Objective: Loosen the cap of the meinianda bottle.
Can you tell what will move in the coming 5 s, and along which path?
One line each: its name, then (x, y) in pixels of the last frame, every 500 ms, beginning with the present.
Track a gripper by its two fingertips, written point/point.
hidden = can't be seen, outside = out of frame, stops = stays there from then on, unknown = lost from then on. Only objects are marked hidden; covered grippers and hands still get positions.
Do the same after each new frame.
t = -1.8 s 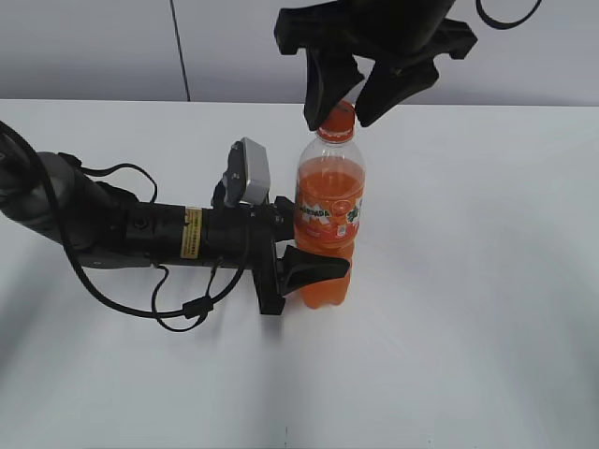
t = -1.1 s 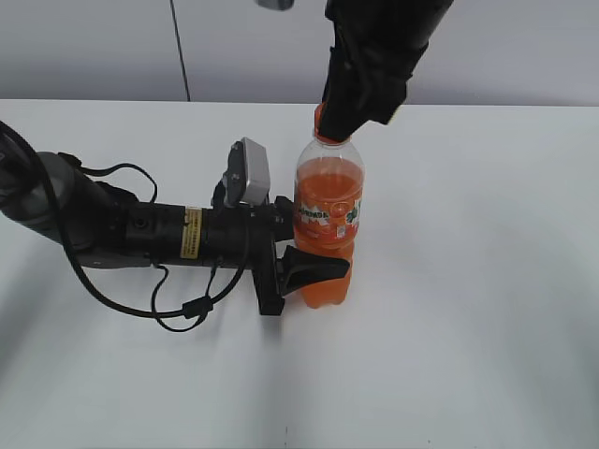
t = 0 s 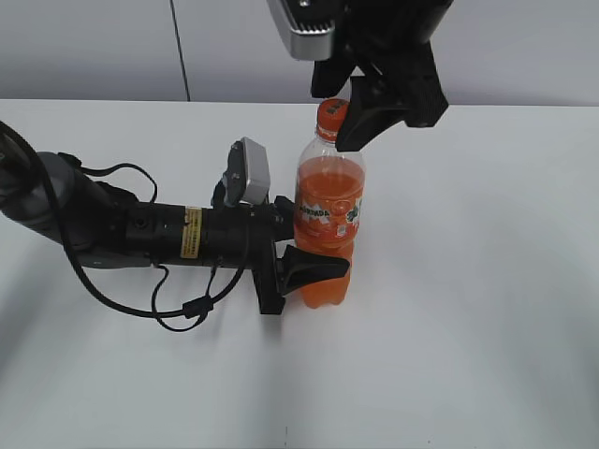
orange bottle cap: (335, 115) (335, 115) (335, 115) (335, 115) (335, 115) (335, 115) (335, 114) (333, 108) (328, 62) (344, 5) (369, 5)
robot's right gripper: (330, 149)/(311, 106) (331, 87)/(339, 43) (297, 50)/(348, 53) (295, 99)/(345, 101) (299, 124)/(340, 123) (308, 126)/(333, 122) (323, 134)/(321, 111) (327, 133)/(316, 109) (315, 61)/(310, 35) (321, 19)/(339, 5) (333, 11)/(359, 8)

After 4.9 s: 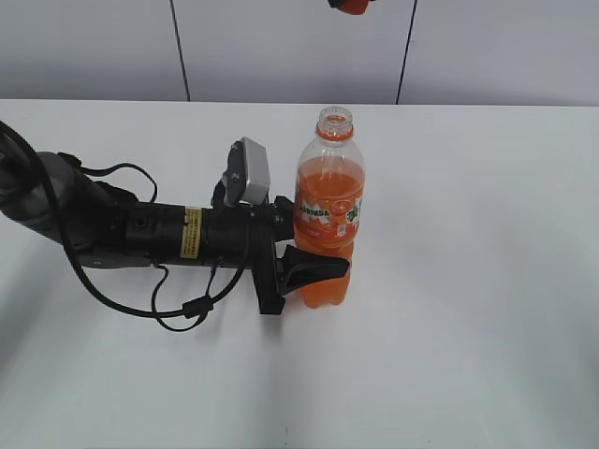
orange bottle cap: (352, 4) (457, 13) (513, 66) (496, 185) (484, 214) (471, 239) (462, 250) hidden hidden (458, 250) (458, 250)
robot's left gripper: (338, 236)/(346, 264) (338, 236)/(346, 264) (338, 236)/(346, 264) (338, 236)/(346, 264) (338, 236)/(346, 264) (338, 236)/(346, 264) (338, 236)/(346, 264) (338, 236)/(346, 264) (338, 236)/(346, 264) (339, 236)/(346, 264) (337, 237)/(347, 282)
robot's right gripper: (326, 13)/(352, 9) (435, 2)/(460, 1) (489, 87)/(513, 85) (471, 197)/(494, 197) (461, 250)/(482, 248) (450, 257)/(470, 255) (445, 258)/(477, 254) (441, 260)/(480, 255) (444, 266)/(484, 261) (439, 228)/(479, 224) (442, 216)/(483, 212)

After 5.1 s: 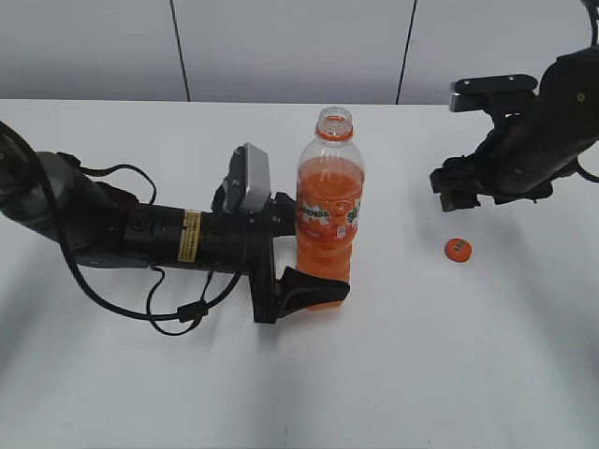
robot's left gripper: (335, 237)/(345, 283) (292, 230)/(295, 272) (227, 163)/(239, 201) (36, 57)/(82, 77) outside/(16, 59) outside outside outside stops
robot's right gripper: (443, 211)/(484, 207) (452, 180)/(496, 176) (458, 151)/(503, 147) (489, 60)/(538, 49) (557, 17)/outside outside outside outside outside stops

